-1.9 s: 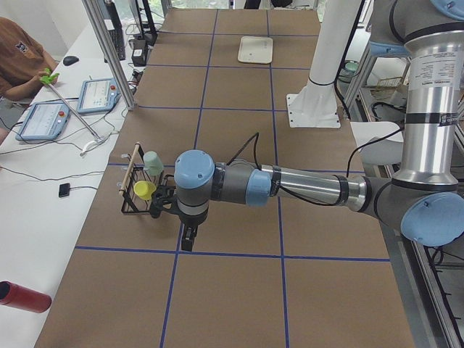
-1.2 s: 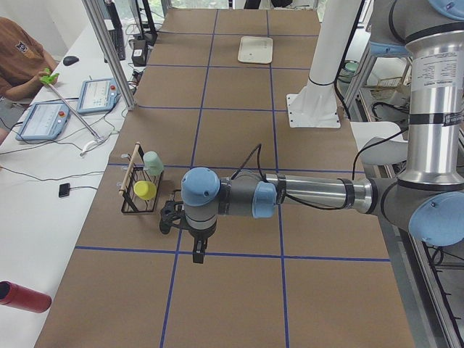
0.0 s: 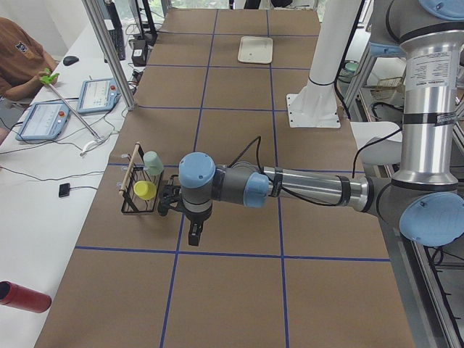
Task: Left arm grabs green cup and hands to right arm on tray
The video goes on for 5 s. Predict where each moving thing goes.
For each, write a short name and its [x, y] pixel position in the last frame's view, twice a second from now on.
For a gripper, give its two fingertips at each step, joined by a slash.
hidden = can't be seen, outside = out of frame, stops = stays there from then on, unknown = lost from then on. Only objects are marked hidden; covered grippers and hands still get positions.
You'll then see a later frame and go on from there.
pale green cup: [153, 163] [153, 163] [153, 163] [153, 163] [153, 163] [153, 163] [153, 163] [153, 163] [153, 163] [151, 157] [149, 150]
robot's left gripper: [195, 240]/[201, 214] [177, 196]/[184, 175] [161, 169]/[169, 153] [156, 164]/[164, 149] [157, 166]/[164, 151] [157, 168]/[163, 154] [153, 167]/[160, 154] [152, 166]/[158, 153] [149, 168]/[156, 155] [149, 166]/[154, 156] [142, 158]/[147, 148]
robot's right gripper: [233, 10]/[233, 4] [231, 13]/[231, 6] [232, 18]/[230, 12] [232, 20]/[231, 14] stops

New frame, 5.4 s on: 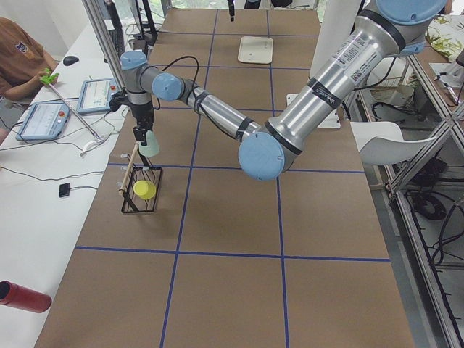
pale green cup: [148, 144] [171, 116] [190, 92] [199, 75] [205, 66] [210, 58] [219, 49] [228, 40] [232, 36] [236, 34] [239, 31]
robot's left gripper: [145, 145]/[150, 135] [166, 119]/[170, 108] [194, 95]/[194, 83] [201, 79]/[198, 66] [206, 75]/[200, 61] [213, 70]/[205, 58] [224, 59]/[214, 48] [233, 50]/[222, 40] [239, 45]/[227, 35] [242, 43]/[231, 34] [247, 41]/[235, 33]
robot's right gripper: [233, 22]/[231, 16] [230, 24]/[227, 19] [222, 35]/[220, 30] [221, 40]/[221, 40] [225, 37]/[225, 41] [233, 36]/[234, 45] [240, 40]/[241, 51] [238, 39]/[240, 52] [237, 37]/[240, 51] [239, 35]/[241, 49] [241, 34]/[243, 45]

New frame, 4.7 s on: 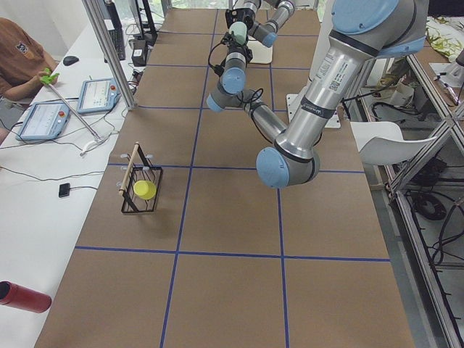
pale green cup: [238, 33] [239, 31] [241, 28] [241, 28] [236, 35] [231, 42] [233, 39] [240, 40] [249, 42] [252, 42] [254, 43]
robot's left gripper: [244, 42]/[232, 33] [248, 41]/[237, 33] [251, 41]/[238, 32] [252, 44]/[236, 31] [239, 52]/[224, 38] [230, 62]/[217, 46] [227, 61]/[214, 45] stops
robot's right gripper: [240, 35]/[242, 47] [242, 35]/[243, 44] [243, 37]/[244, 40] [244, 36]/[244, 37] [236, 42]/[236, 43] [231, 46]/[232, 46] [233, 39]/[233, 39] [247, 39]/[247, 38] [250, 39]/[250, 38] stops

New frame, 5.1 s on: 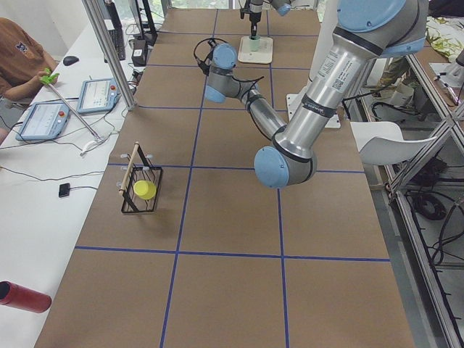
robot's left gripper: [227, 61]/[214, 46] [220, 73]/[208, 57] [201, 105]/[193, 86] [175, 146]/[173, 125] [168, 199]/[175, 178] [179, 233]/[189, 211] [192, 237]/[199, 212] [206, 232]/[210, 207] [214, 229]/[219, 204] stops
robot's right gripper: [253, 41]/[252, 40] [255, 36]/[254, 31] [245, 27]/[244, 23] [227, 22]/[227, 17] [222, 21]/[222, 16] [221, 15]/[220, 9] [222, 13]/[222, 7] [223, 13]/[223, 7] [226, 14]/[226, 8] [228, 12]/[229, 6] [231, 13]/[231, 7]

